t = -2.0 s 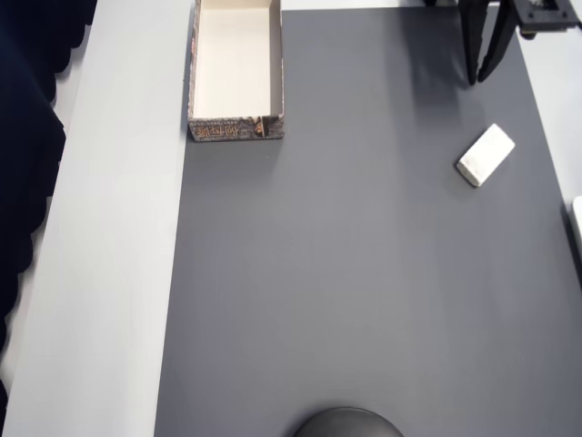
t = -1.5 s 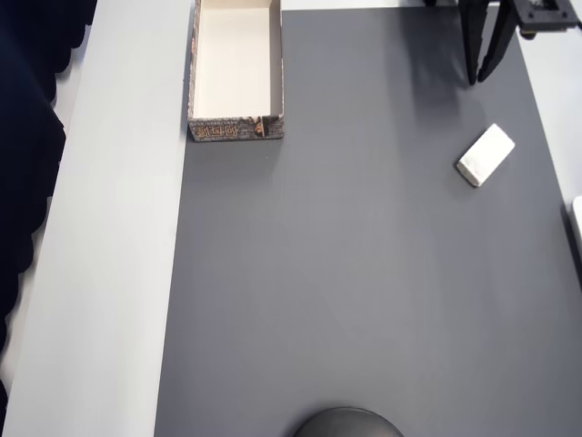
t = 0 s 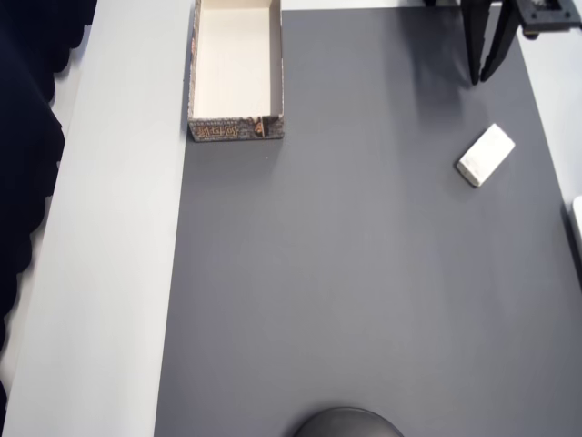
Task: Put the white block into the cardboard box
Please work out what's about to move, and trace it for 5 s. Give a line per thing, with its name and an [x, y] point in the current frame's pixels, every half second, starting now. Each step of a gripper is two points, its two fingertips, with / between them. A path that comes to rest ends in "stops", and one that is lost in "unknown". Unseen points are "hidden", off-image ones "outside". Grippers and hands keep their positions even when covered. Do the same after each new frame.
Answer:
black gripper: [475, 84]/[483, 81] [479, 82]/[488, 80] [484, 80]/[493, 78] [489, 95]/[498, 93] [493, 121]/[503, 119] [498, 147]/[507, 145] [496, 143]/[504, 144] [490, 131]/[496, 135] [486, 124]/[495, 130] [482, 120]/[505, 134] [477, 118]/[522, 146]

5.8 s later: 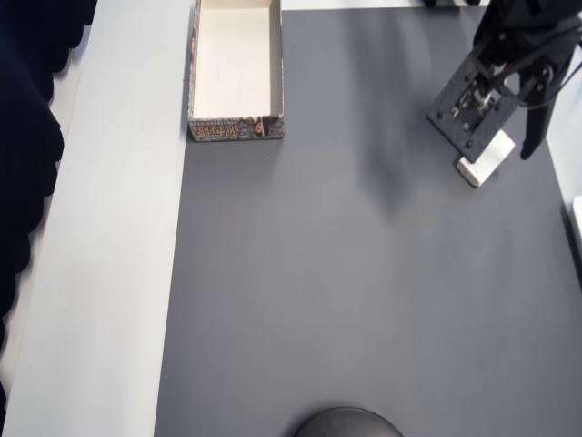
white block: [486, 156] [486, 156] [486, 156] [486, 156] [486, 156] [486, 156] [487, 155] [479, 124] [429, 82] [358, 47] [289, 25]
black gripper: [472, 128]/[524, 158] [469, 142]/[519, 174] [468, 144]/[514, 176] [467, 147]/[510, 178] [470, 147]/[506, 176] [473, 147]/[503, 173] [475, 146]/[503, 171] [466, 118]/[493, 142] [417, 75]/[441, 101] [347, 34]/[364, 64] [280, 10]/[292, 42]

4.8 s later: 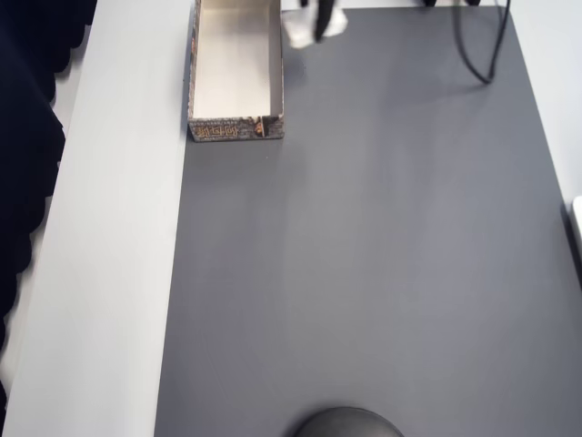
white block: [315, 25] [251, 25] [239, 36] [239, 31] [237, 26] [238, 41] [239, 58] [239, 69] [237, 75] stops
black gripper: [305, 9]/[318, 41] [242, 11]/[254, 44] [232, 23]/[244, 56] [225, 29]/[250, 44] [221, 32]/[253, 34] [223, 48]/[254, 48] [225, 65]/[255, 63] [224, 71]/[257, 69] [219, 69]/[264, 67] [214, 67]/[269, 65] outside

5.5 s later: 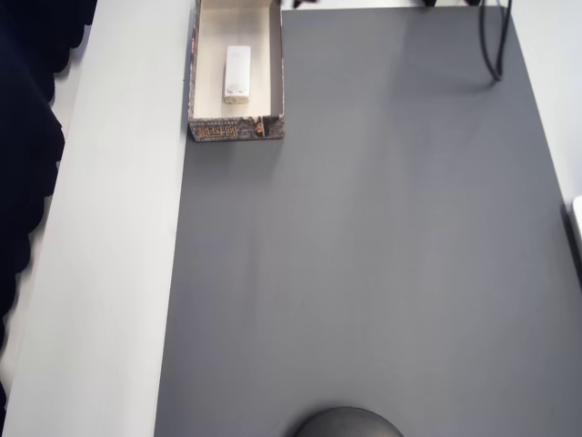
black gripper: outside [427, 30]/[437, 28] [487, 39]/[497, 37] [495, 39]/[505, 36] [480, 52]/[488, 49] [472, 67]/[480, 64] [470, 80]/[478, 77] [470, 86]/[478, 83] stops

